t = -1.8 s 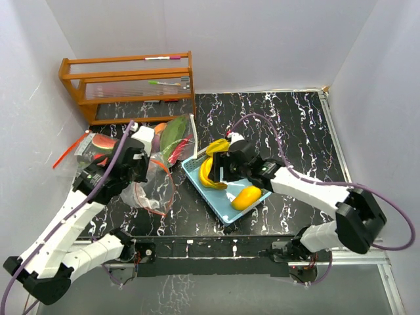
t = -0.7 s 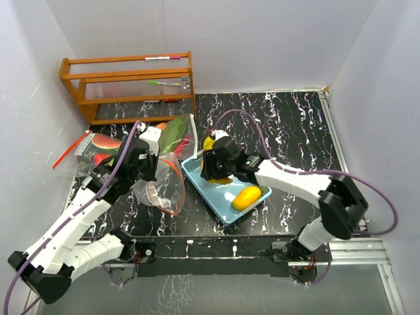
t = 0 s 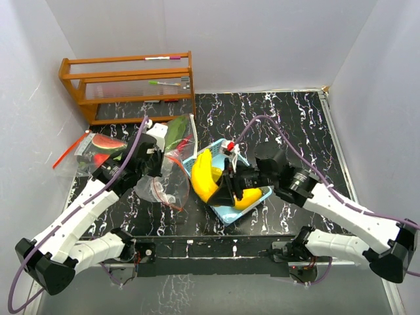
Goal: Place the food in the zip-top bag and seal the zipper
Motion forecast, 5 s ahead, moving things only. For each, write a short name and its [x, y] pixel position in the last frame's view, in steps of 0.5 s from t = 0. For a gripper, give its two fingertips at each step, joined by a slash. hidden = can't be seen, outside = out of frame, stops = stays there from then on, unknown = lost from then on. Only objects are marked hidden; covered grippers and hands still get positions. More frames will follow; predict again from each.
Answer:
yellow banana bunch: [205, 180] [180, 205] [175, 192] [173, 171] [176, 166] [177, 172] [178, 179] [174, 185] [167, 190] [160, 195] [159, 194]
clear zip-top bag with orange zipper: [163, 183] [163, 179] [164, 174] [162, 153] [167, 151] [171, 161] [174, 172] [173, 179] [167, 183] [161, 188] [161, 188]
robot's left gripper: [160, 163]/[160, 164] [163, 162]/[163, 162] [160, 160]/[161, 160] [162, 165]/[162, 166] [165, 167]/[166, 167] [170, 171]/[171, 172] [162, 159]/[163, 159] [151, 152]/[152, 152] [144, 161]/[145, 161] [148, 165]/[149, 166] [149, 165]/[150, 165]
robot's right gripper: [207, 201]/[209, 193] [189, 226]/[188, 217] [180, 210]/[181, 203] [168, 181]/[173, 177] [169, 162]/[174, 165] [172, 148]/[179, 155] [177, 155]/[190, 162] [208, 173]/[228, 176] [207, 167]/[230, 168] [204, 167]/[226, 168] [208, 182]/[230, 183]

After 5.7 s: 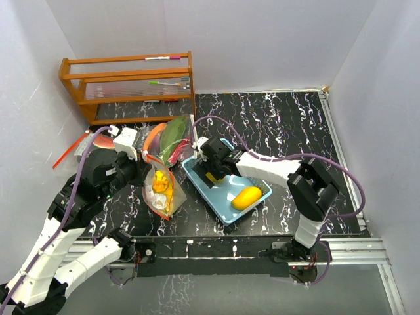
yellow banana bunch: [162, 191] [163, 192] [163, 192] [165, 192] [167, 196] [168, 197] [169, 194] [171, 191] [171, 189] stops
yellow star fruit: [213, 174] [213, 174] [214, 171] [211, 162] [189, 171] [173, 175] [170, 174] [174, 183] [177, 189] stops
yellow-orange mango: [247, 198] [247, 198] [247, 198] [247, 198] [247, 198] [247, 198] [247, 198] [247, 198] [245, 198] [240, 199] [235, 201]
robot's left gripper: [151, 164]/[151, 164] [151, 164]/[152, 165] [152, 164]/[153, 164] [154, 163]/[155, 163] [165, 159]/[165, 159] [163, 159]/[164, 159] [163, 159]/[163, 159] [160, 159]/[161, 159] [159, 159]/[160, 159] [161, 164]/[162, 164] [162, 164]/[162, 164]
robot's right gripper: [209, 181]/[224, 166] [207, 181]/[222, 165] [211, 176]/[219, 169] [211, 164]/[220, 156] [193, 183]/[197, 171] [167, 182]/[174, 174] [162, 175]/[179, 167] [168, 178]/[189, 166] [226, 189]/[251, 190] [237, 186]/[261, 190] [220, 187]/[243, 187]

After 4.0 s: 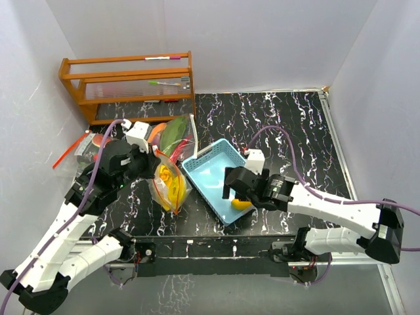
yellow-orange mango: [245, 198] [240, 199] [235, 201] [237, 199] [238, 198] [239, 198] [239, 198] [240, 196] [240, 196] [238, 197] [233, 190]
robot's right gripper: [225, 189]/[251, 190] [237, 186]/[261, 190] [221, 187]/[244, 188] [219, 181]/[243, 179] [225, 195]/[248, 187] [223, 195]/[245, 185] [226, 196]/[249, 188] [226, 199]/[245, 185] [230, 203]/[244, 184] [235, 211]/[245, 193] [228, 202]/[236, 188]

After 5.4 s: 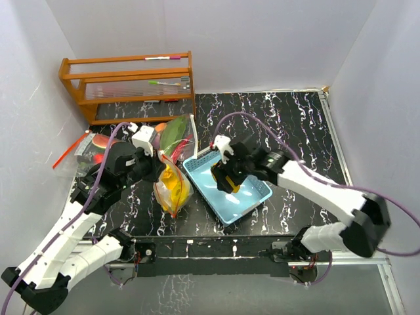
yellow banana bunch: [173, 188] [171, 188] [167, 187] [162, 184] [156, 179] [165, 182] [170, 185] [170, 185] [172, 184] stops
yellow star fruit: [179, 192] hidden hidden hidden hidden hidden [178, 186] [179, 184] [180, 184] stops
yellow-orange mango: [226, 178] [182, 194] [169, 184] [169, 177] [170, 175] [199, 234] [219, 273] stops
clear zip-top bag with orange zipper: [173, 186] [171, 184] [167, 181] [163, 178] [159, 175] [166, 178] [170, 180] [171, 179] [172, 179] stops
robot's left gripper: [165, 165]/[166, 165] [167, 161]/[168, 161] [166, 160]/[167, 160] [165, 161]/[166, 161] [162, 161]/[163, 161] [163, 159]/[164, 159] [163, 157]/[164, 157] [165, 156]/[165, 156] [164, 154]/[165, 155] stops
robot's right gripper: [219, 187]/[229, 174] [179, 208]/[183, 191] [159, 191]/[169, 178] [165, 179]/[180, 170] [154, 178]/[173, 165] [162, 183]/[180, 166] [190, 214]/[209, 198] [212, 199]/[236, 190] [223, 212]/[246, 204] [224, 226]/[246, 217] [227, 230]/[249, 221]

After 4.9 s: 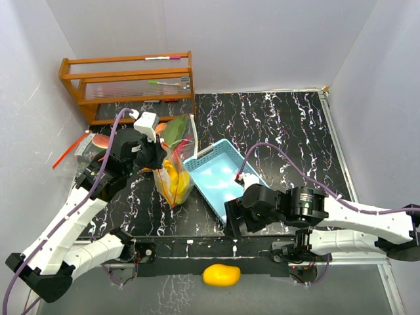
yellow-orange mango: [221, 275] [222, 273] [222, 272] [221, 277] [222, 271] [221, 285] [219, 285] [220, 278] [221, 274] [222, 272] [221, 279]
robot's left gripper: [165, 152]/[166, 152] [165, 151]/[165, 151] [167, 149]/[167, 149] [166, 148]/[167, 149] [165, 148]/[166, 148] [165, 147]/[166, 147] [161, 149]/[162, 150] [161, 150]/[162, 150] [165, 148]/[165, 149] [167, 144]/[168, 144] [169, 142]/[170, 142]
robot's right gripper: [226, 232]/[248, 223] [225, 227]/[247, 217] [227, 246]/[246, 233] [227, 249]/[245, 235] [225, 255]/[242, 239] [215, 299]/[225, 276] [209, 283]/[222, 262] [212, 244]/[235, 231] [215, 222]/[240, 212] [231, 182]/[258, 177] [230, 178]/[255, 171]

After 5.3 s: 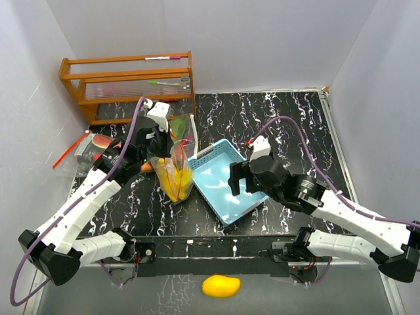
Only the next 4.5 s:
yellow-orange mango: [220, 286] [220, 290] [220, 273] [223, 255] [221, 250] [223, 248] [223, 248] [224, 248] [222, 250] [220, 253]
robot's left gripper: [172, 142]/[173, 142] [172, 141]/[173, 141] [169, 138]/[170, 138] [170, 136]/[170, 136] [175, 139]/[176, 140] [173, 144]/[173, 144] [169, 148]/[170, 148] stops
robot's right gripper: [229, 181]/[253, 173] [231, 177]/[256, 168] [230, 167]/[255, 159] [232, 167]/[255, 160] [229, 186]/[249, 175] [204, 233]/[221, 215] [205, 245]/[227, 228] [215, 248]/[236, 234] [214, 254]/[235, 240] [211, 258]/[228, 246]

